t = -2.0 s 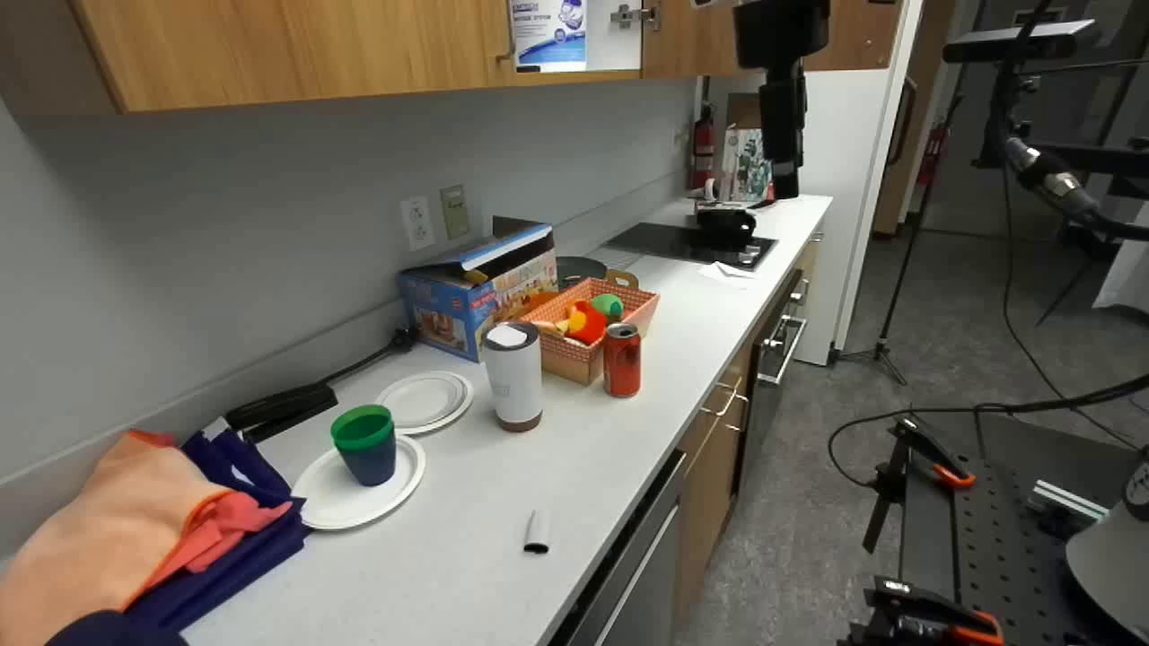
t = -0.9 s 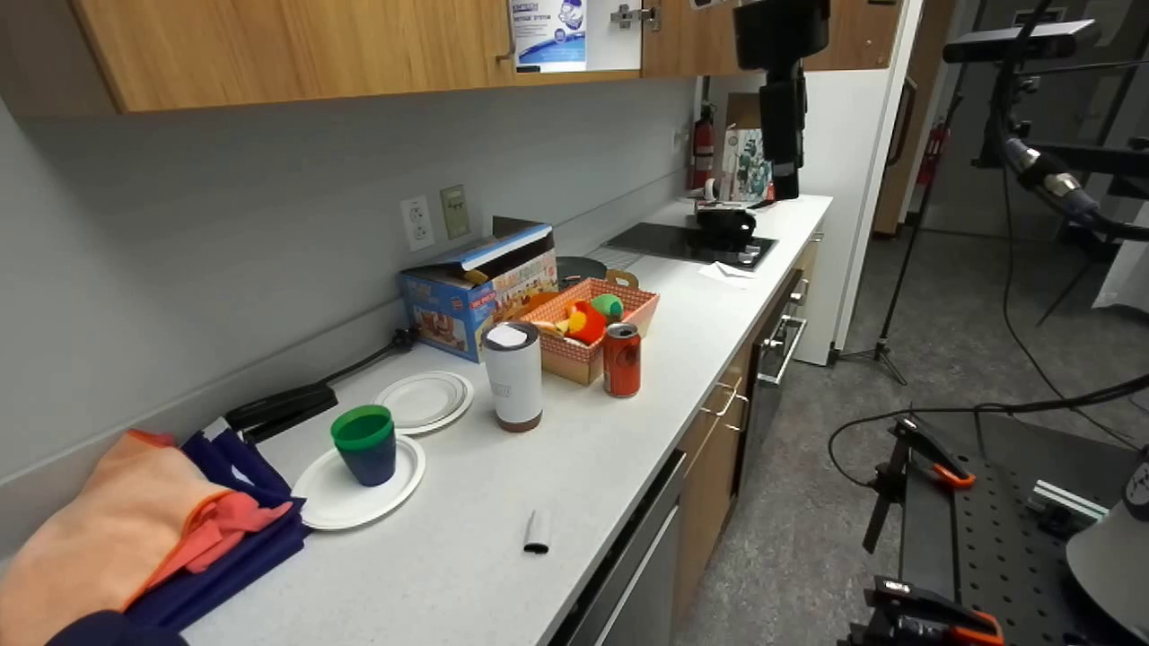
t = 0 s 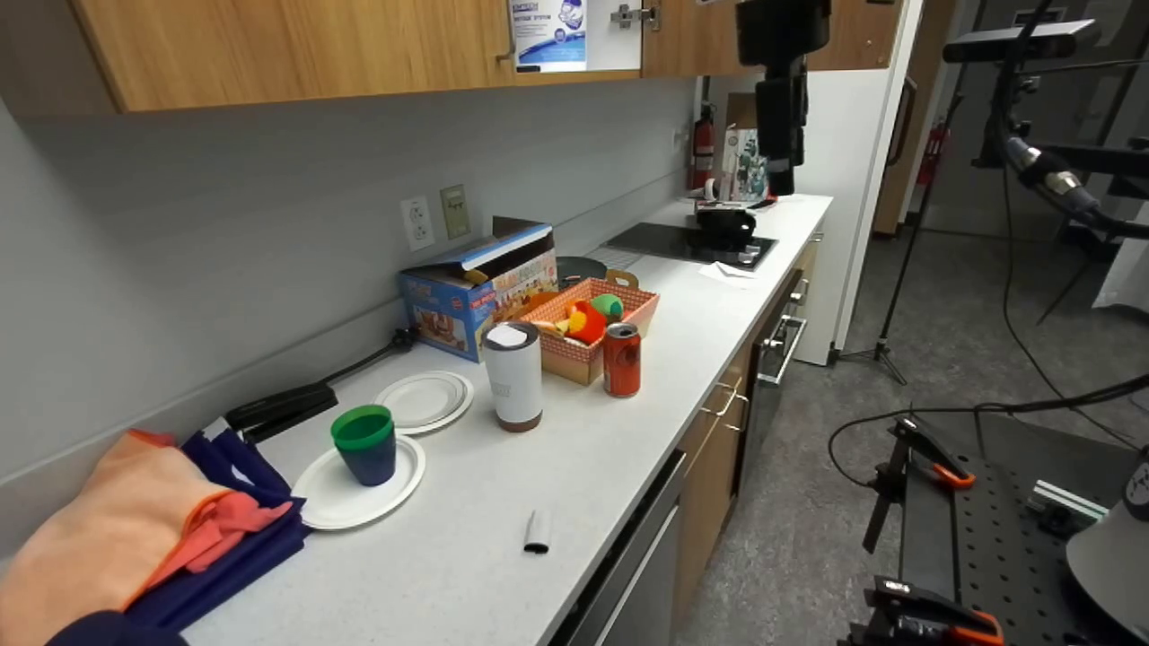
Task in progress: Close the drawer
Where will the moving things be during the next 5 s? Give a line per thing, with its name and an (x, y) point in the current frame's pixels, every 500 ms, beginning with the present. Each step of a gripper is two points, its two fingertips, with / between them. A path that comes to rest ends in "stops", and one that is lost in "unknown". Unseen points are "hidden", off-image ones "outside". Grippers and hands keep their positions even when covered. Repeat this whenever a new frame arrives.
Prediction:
black robot gripper: (781, 194)/(793, 165) (790, 166)/(823, 140) (802, 136)/(855, 113) (836, 93)/(897, 73) (870, 50)/(940, 34) (887, 23)/(962, 10) (899, 22)/(973, 5) outside outside outside outside

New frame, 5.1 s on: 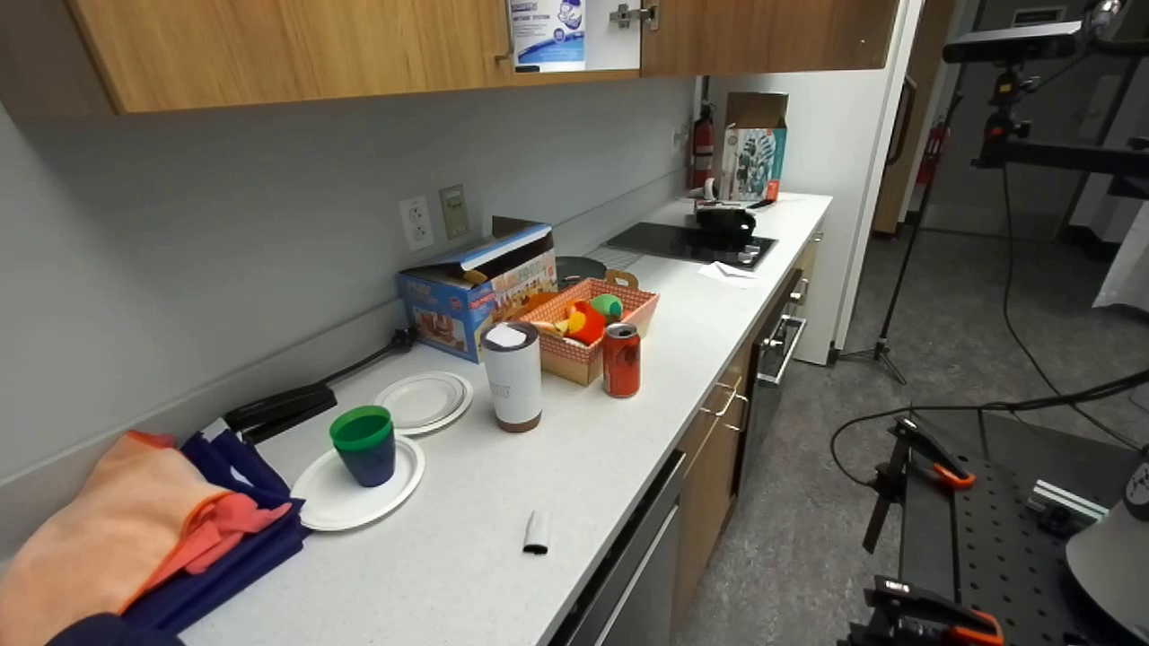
wooden cabinet door: (767, 34) (756, 36) (729, 36) (695, 38) (679, 38) (678, 38) (664, 38) (627, 39) (585, 39) stops

